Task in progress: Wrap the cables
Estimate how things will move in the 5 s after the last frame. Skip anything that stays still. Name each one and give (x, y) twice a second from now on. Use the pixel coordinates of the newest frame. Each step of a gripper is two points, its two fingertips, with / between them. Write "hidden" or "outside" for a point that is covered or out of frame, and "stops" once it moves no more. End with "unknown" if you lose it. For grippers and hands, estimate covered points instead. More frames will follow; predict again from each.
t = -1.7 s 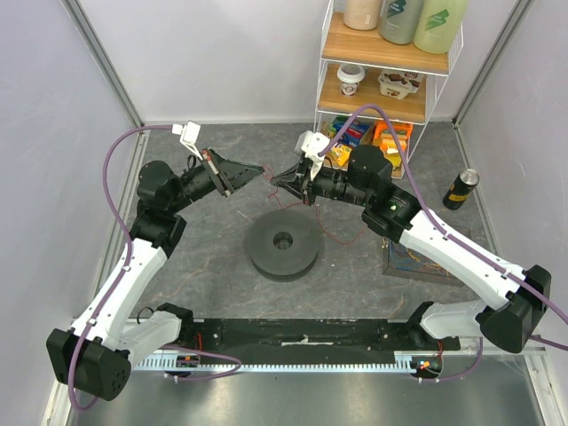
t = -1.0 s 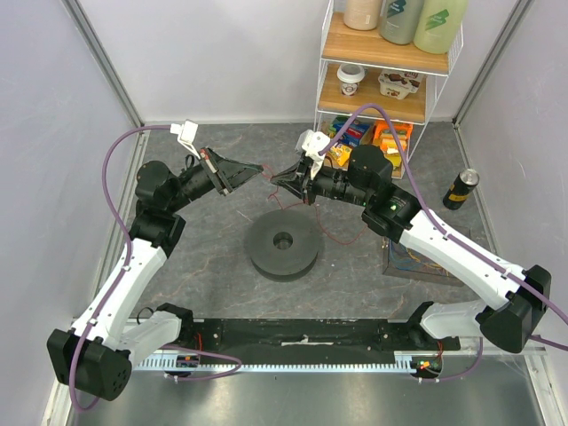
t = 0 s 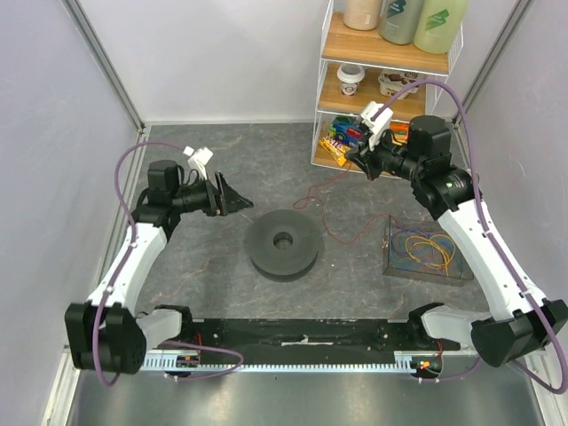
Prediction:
dark grey spool: (283, 245) (283, 245) (285, 242) (280, 228) (278, 238) (279, 251) (280, 254) (280, 255) (277, 255) (274, 255) (270, 255)
thin red wire: (337, 210) (339, 210) (341, 210) (343, 211) (340, 219) (337, 227) (335, 228) (334, 227) (332, 226) (329, 224) (327, 224)
robot's left gripper: (240, 204)/(252, 204) (246, 231)/(259, 225) (264, 235)/(264, 235) (260, 214)/(260, 214) (264, 249)/(264, 249) (265, 257)/(265, 257) (267, 262)/(267, 264) (257, 232)/(259, 247) (264, 213)/(267, 236) (269, 230)/(269, 247) (273, 232)/(273, 244)
robot's right gripper: (345, 154)/(345, 154) (360, 166)/(360, 166) (357, 174)/(357, 174) (355, 178)/(355, 178) (329, 204)/(329, 204) (303, 233)/(303, 233) (298, 243)/(298, 243) (298, 241)/(298, 241) (298, 248)/(298, 248) (294, 247)/(294, 247) (286, 240)/(286, 240)

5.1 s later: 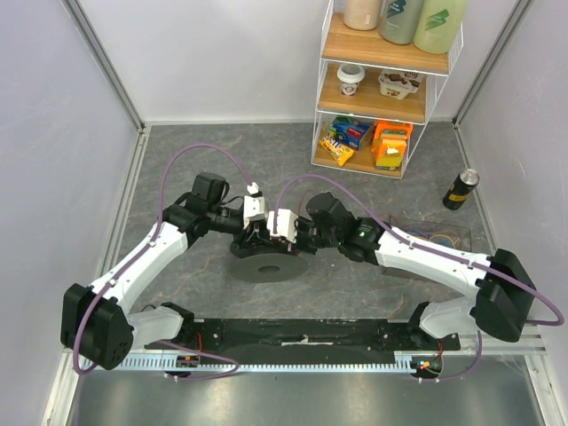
dark grey spool: (269, 256) (267, 256) (267, 257) (268, 257) (267, 257) (262, 257) (256, 257) (256, 256) (249, 237) (239, 205) (216, 152)
thin red wire: (327, 224) (325, 224) (325, 224) (325, 224) (325, 224) (323, 227) (321, 224) (321, 224) (321, 212) (320, 203) (312, 189)
robot's left gripper: (273, 233)/(273, 244) (274, 237)/(274, 244) (274, 240)/(274, 240) (274, 239)/(274, 242) (274, 240)/(274, 240) (269, 239)/(269, 239) (263, 239)/(263, 239) (261, 237)/(261, 237) (254, 226)/(254, 226) (235, 178)/(235, 178) (193, 135)/(193, 135)
robot's right gripper: (285, 241)/(285, 241) (280, 241)/(280, 241) (278, 242)/(278, 242) (277, 240)/(277, 240) (276, 241)/(276, 241) (297, 230)/(307, 208) (323, 226)/(338, 209) (308, 226)/(322, 214) (313, 221)/(313, 221) (336, 216)/(336, 216) (354, 225)/(354, 225)

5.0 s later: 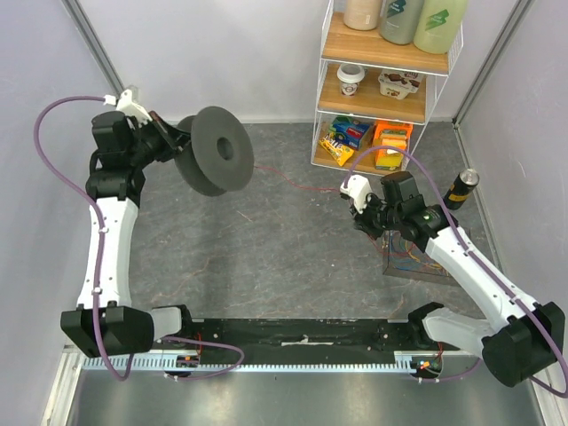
dark grey spool: (215, 151) (197, 152) (191, 157) (201, 165) (220, 180) (231, 184) (239, 195) (246, 207) (255, 205) (262, 158) (252, 115)
thin red wire: (311, 188) (301, 198) (290, 210) (286, 209) (285, 203) (276, 188) (273, 164) (281, 140) (301, 153) (310, 153) (304, 157)
robot's left gripper: (192, 135)/(192, 135) (171, 143)/(171, 143) (163, 149)/(163, 149) (175, 151)/(175, 151) (202, 162)/(202, 162) (217, 165)/(217, 165) (227, 173)/(227, 173) (241, 187)/(241, 187) (246, 183)/(246, 183) (241, 129)/(241, 129) (222, 94)/(222, 94)
robot's right gripper: (354, 225)/(354, 225) (355, 235)/(355, 235) (327, 236)/(327, 236) (308, 224)/(308, 224) (295, 198)/(295, 198) (272, 158)/(272, 158) (262, 124)/(262, 124) (293, 101)/(293, 101) (319, 119)/(319, 119) (321, 143)/(321, 143) (310, 169)/(310, 169)

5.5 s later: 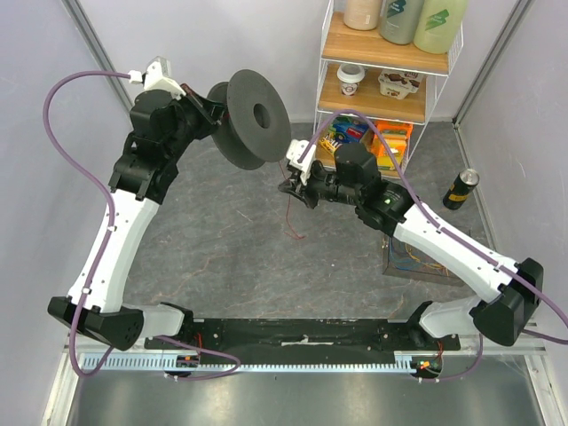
dark grey spool: (248, 120) (253, 129) (257, 115) (262, 105) (265, 100) (265, 87) (265, 78) (264, 76) (262, 68) stops
thin red wire: (280, 173) (273, 183) (283, 174) (289, 167) (293, 161) (299, 151) (290, 152) (294, 148) (292, 146) (296, 144) (296, 142)
robot's left gripper: (222, 104)/(222, 104) (228, 113)/(228, 113) (232, 96)/(232, 96) (233, 85)/(233, 85) (233, 75)/(233, 75) (232, 63)/(232, 63) (231, 55)/(231, 55) (230, 53)/(230, 53) (226, 44)/(226, 44) stops
robot's right gripper: (279, 188)/(279, 188) (264, 193)/(264, 193) (275, 188)/(275, 186) (286, 181)/(292, 171) (278, 194)/(292, 168) (286, 211)/(301, 181) (296, 211)/(312, 186) (290, 233)/(298, 208) (295, 230)/(296, 227) (287, 232)/(293, 201) (286, 224)/(290, 203)

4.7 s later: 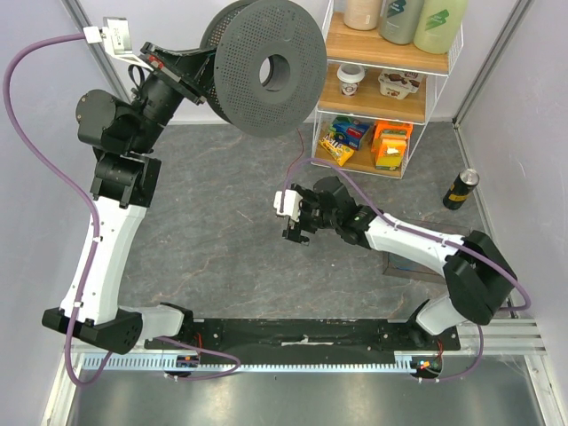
dark grey spool: (263, 67) (264, 66) (264, 65) (258, 106) (252, 156) (249, 177) (250, 176) (248, 171) (233, 148) (219, 135) (224, 144)
thin red wire: (298, 143) (295, 142) (299, 142) (290, 162) (278, 185) (274, 195) (278, 194) (278, 195) (273, 198) (266, 199) (263, 195)
robot's left gripper: (228, 44)/(228, 44) (229, 42)/(229, 42) (230, 42)/(230, 42) (224, 62)/(224, 62) (229, 145)/(229, 145) (231, 158)/(231, 158) (232, 156)/(232, 156) (234, 157)/(234, 157) (210, 125)/(210, 125) (197, 121)/(197, 121) (201, 123)/(201, 123)
robot's right gripper: (285, 233)/(290, 204) (288, 216)/(290, 206) (289, 212)/(289, 212) (302, 226)/(302, 226) (313, 251)/(313, 251) (318, 260)/(322, 249) (327, 254)/(331, 242) (331, 247)/(331, 247) (329, 245)/(329, 245) (320, 254)/(320, 254) (311, 240)/(311, 240)

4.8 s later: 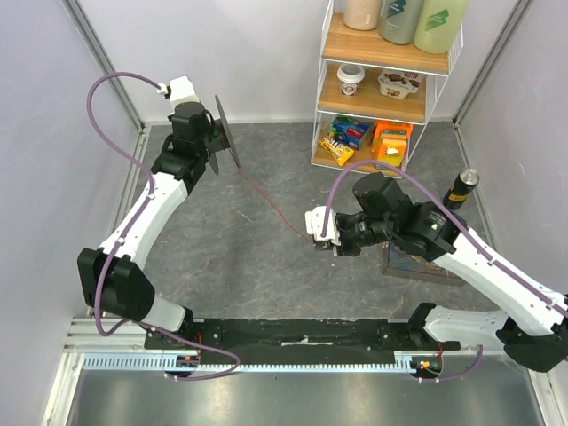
dark grey spool: (220, 138) (228, 151) (237, 167) (251, 190) (260, 209) (256, 204) (253, 172) (244, 138) (242, 133) (261, 148) (260, 170)
thin red wire: (264, 196) (262, 194) (260, 184) (258, 165) (282, 156) (296, 156) (296, 151) (288, 152) (273, 165) (259, 171) (260, 175)
robot's left gripper: (199, 120)/(199, 120) (207, 129)/(207, 129) (221, 146)/(221, 146) (245, 170)/(245, 170) (254, 188)/(254, 188) (245, 184)/(245, 184) (234, 153)/(234, 153) (217, 118)/(217, 118) (216, 121)/(216, 121) (241, 130)/(241, 130) (246, 152)/(246, 152)
robot's right gripper: (315, 248)/(315, 248) (306, 233)/(306, 233) (287, 196)/(287, 196) (274, 144)/(274, 144) (316, 103)/(316, 103) (354, 119)/(354, 119) (349, 148)/(349, 148) (332, 185)/(332, 185) (288, 212)/(288, 212) (255, 212)/(255, 212) (253, 191)/(253, 191)

